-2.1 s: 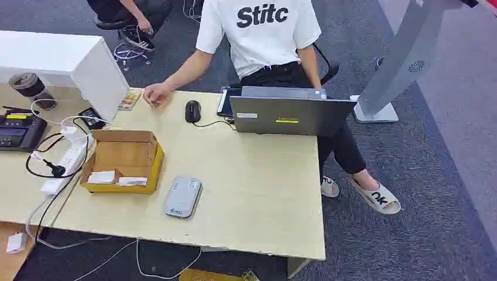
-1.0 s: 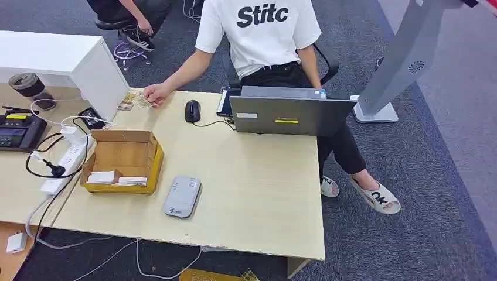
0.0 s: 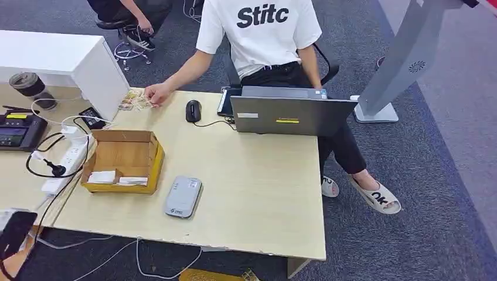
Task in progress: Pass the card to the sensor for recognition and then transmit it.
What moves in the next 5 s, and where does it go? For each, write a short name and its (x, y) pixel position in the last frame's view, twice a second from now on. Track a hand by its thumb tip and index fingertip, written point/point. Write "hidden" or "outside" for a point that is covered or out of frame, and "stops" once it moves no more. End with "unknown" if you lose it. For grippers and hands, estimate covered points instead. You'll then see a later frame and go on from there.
beige printed card: (141, 100) (145, 103) (148, 98) (111, 140) (110, 140) (108, 137) (121, 140) (152, 154) (169, 169) (173, 181) (174, 183)
robot hand: outside (85, 179)/(61, 135) (109, 149)/(88, 102) (117, 148)/(97, 101) (116, 144)/(107, 115) (112, 138)/(108, 125) (122, 141)/(120, 133) (154, 155)/(154, 147) (172, 170)/(174, 162) (176, 181)/(179, 174) (177, 185)/(180, 178)
human hand on the left: (151, 102)/(146, 98) (151, 101)/(144, 97) (151, 94)/(142, 95) (119, 130)/(112, 130) (117, 133)/(109, 133) (123, 118)/(119, 126) (139, 109)/(136, 112) (148, 110)/(144, 107) stops
bystander's hand: (152, 30)/(149, 34) (152, 30)/(149, 34) (151, 30)/(148, 34) (151, 30)/(148, 34) (151, 30)/(148, 34) (151, 30)/(148, 34) (151, 29)/(148, 33) (151, 29)/(148, 33) (151, 30)/(148, 33) (153, 27)/(151, 32) (159, 21)/(158, 27)

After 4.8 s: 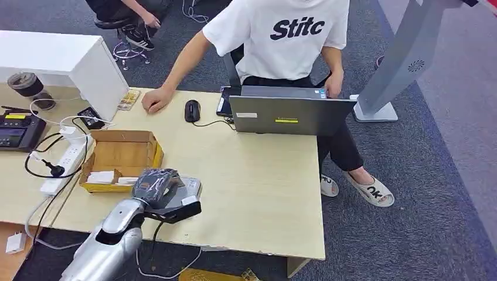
beige printed card: (174, 183) (175, 184) (156, 173) (138, 161) (125, 136) (121, 115) (148, 112) (153, 116) (152, 120) (155, 122) (160, 122)
brown printed card: (132, 183) (132, 183) hidden hidden hidden (122, 179) (122, 179) (123, 180) (129, 179) (137, 177) (137, 177)
stack of white cards: (132, 181) (132, 181) hidden hidden hidden (122, 178) (122, 178) (123, 178) (129, 177) (137, 175) (137, 175)
robot hand: (176, 184)/(179, 177) (177, 186)/(180, 179) (160, 175)/(163, 168) (143, 164)/(145, 158) (127, 140)/(129, 133) (112, 119)/(112, 106) (102, 114)/(90, 71) (96, 138)/(86, 90) (92, 173)/(88, 125) (90, 197)/(90, 150) (92, 196)/(89, 149)
human hand on the left: (149, 111)/(144, 108) (149, 111)/(144, 108) (149, 111)/(144, 108) (149, 111)/(144, 108) (134, 116)/(129, 112) (127, 117)/(120, 115) (146, 107)/(139, 112) (149, 123)/(137, 122) (147, 127)/(134, 124) (143, 110)/(134, 115) (139, 106)/(130, 114)

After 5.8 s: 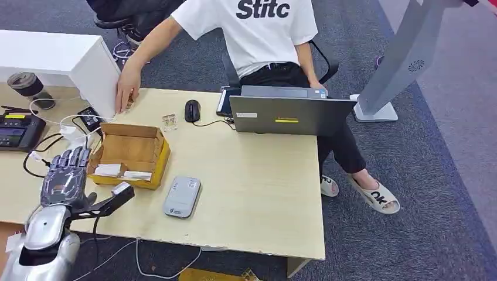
brown printed card: (137, 177) (137, 177) (137, 177) (137, 177) (137, 176) (137, 175) (137, 174) (131, 170) (121, 164) (100, 138) (79, 113)
robot hand: (95, 193)/(89, 148) (107, 190)/(102, 146) (118, 190)/(114, 147) (127, 189)/(125, 147) (131, 186)/(131, 152) (133, 182)/(134, 158) (136, 177)/(137, 165) (131, 172)/(133, 164) (123, 167)/(124, 159) (100, 143)/(101, 134) (77, 118)/(78, 109)
human hand on the left: (134, 99)/(123, 112) (134, 102)/(124, 112) (146, 110)/(137, 116) (154, 121)/(142, 126) (154, 126)/(140, 130) (154, 125)/(140, 130) (154, 125)/(140, 130) (153, 125)/(139, 130) (153, 125)/(139, 130) (117, 113)/(111, 121) (80, 101)/(83, 113)

